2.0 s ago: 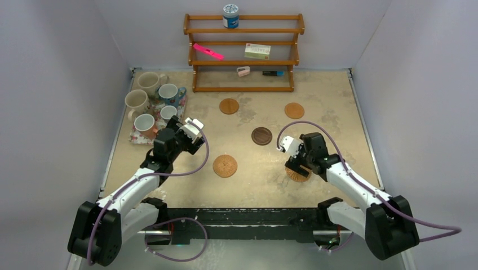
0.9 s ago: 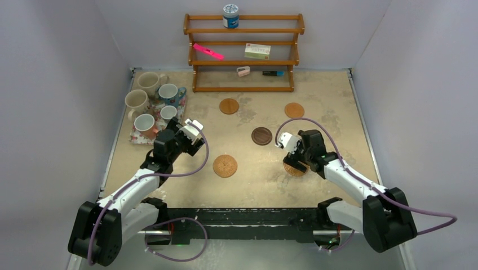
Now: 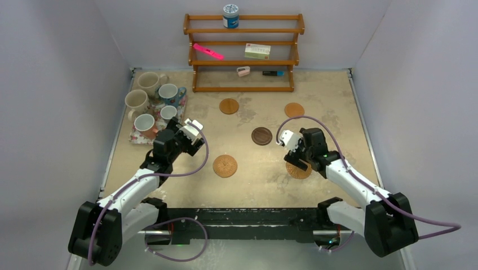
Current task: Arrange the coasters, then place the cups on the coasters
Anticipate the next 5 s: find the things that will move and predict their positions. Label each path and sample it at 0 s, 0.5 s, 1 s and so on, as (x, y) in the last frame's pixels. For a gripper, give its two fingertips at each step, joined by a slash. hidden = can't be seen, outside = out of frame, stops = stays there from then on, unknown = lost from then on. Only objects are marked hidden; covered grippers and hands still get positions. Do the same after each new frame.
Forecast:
robot's left gripper: (179, 124)/(198, 138) (184, 126)/(201, 141) (200, 135)/(212, 153) (201, 140)/(211, 159) (207, 145)/(215, 166) (205, 140)/(214, 160) (201, 137)/(212, 156) (198, 134)/(210, 153) stops
robot's right gripper: (300, 159)/(310, 140) (299, 160)/(310, 141) (295, 153)/(308, 135) (294, 153)/(308, 135) (295, 152)/(309, 135) (307, 162)/(319, 144) (312, 171)/(323, 152) (313, 167)/(325, 149) (312, 162)/(324, 145) (302, 156)/(316, 139) (297, 164)/(308, 146)

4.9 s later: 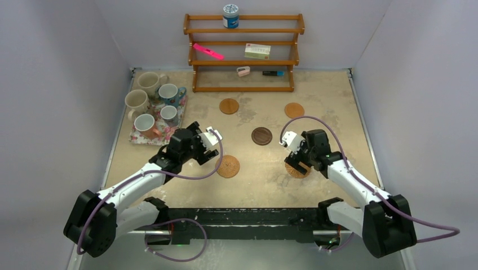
robot's left gripper: (197, 131)/(210, 150) (197, 131)/(210, 150) (202, 136)/(213, 155) (216, 137)/(223, 158) (221, 144)/(227, 165) (221, 140)/(227, 161) (220, 136)/(227, 157) (195, 110)/(211, 128) (163, 104)/(185, 114) (151, 109)/(174, 116) (149, 111)/(173, 116)
robot's right gripper: (298, 164)/(309, 146) (295, 166)/(305, 147) (294, 166)/(304, 147) (293, 150)/(308, 133) (293, 145)/(310, 129) (292, 145)/(310, 129) (293, 144)/(311, 128) (296, 144)/(315, 127) (291, 150)/(308, 132) (290, 157)/(307, 140) (289, 158)/(306, 141)

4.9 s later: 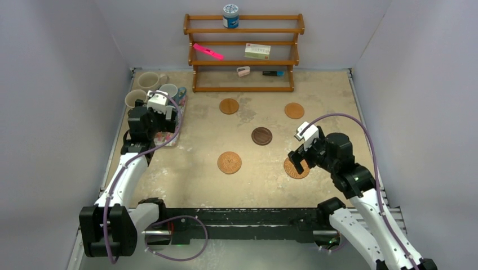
blue mug with white interior: (171, 95) (171, 95) (171, 95) (171, 95) (171, 95) (171, 95) hidden (171, 95) (173, 96) (182, 99) (191, 103)
robot's left gripper: (150, 111)/(173, 117) (147, 110)/(171, 115) (145, 111)/(169, 115) (149, 112)/(172, 116) (157, 112)/(179, 119) (162, 90)/(182, 99) (172, 86)/(188, 93) (175, 89)/(184, 93) (176, 93)/(178, 94) (177, 94)/(179, 95) (185, 86)/(188, 88)

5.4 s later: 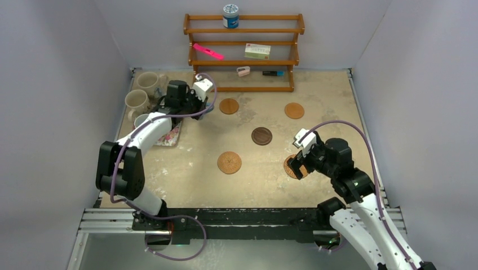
blue mug with white interior: (199, 107) (222, 121) (224, 130) stops
robot's left gripper: (204, 108)/(206, 109) (227, 123)/(229, 125) (231, 133)/(232, 136) (230, 132)/(233, 138) (220, 112)/(231, 130) (180, 113)/(197, 128) (174, 113)/(193, 127) stops
robot's right gripper: (287, 163)/(303, 145) (278, 138)/(294, 119) (269, 133)/(282, 112) (268, 136)/(281, 115) (265, 137)/(277, 116) (248, 128)/(258, 108) (229, 135)/(237, 116) (230, 137)/(237, 121) (232, 142)/(239, 127) stops

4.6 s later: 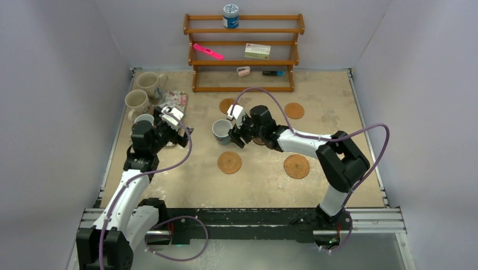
blue mug with white interior: (224, 132) (224, 132) (225, 130) (230, 125) (250, 105) (283, 88) (299, 87) (298, 95) (298, 98) stops
robot's right gripper: (231, 139)/(237, 127) (231, 138)/(236, 129) (232, 135)/(233, 134) (236, 130)/(237, 128) (255, 111)/(257, 110) (290, 95)/(292, 94) (301, 95)/(304, 94) (300, 103)/(302, 102) (300, 105)/(302, 104) stops

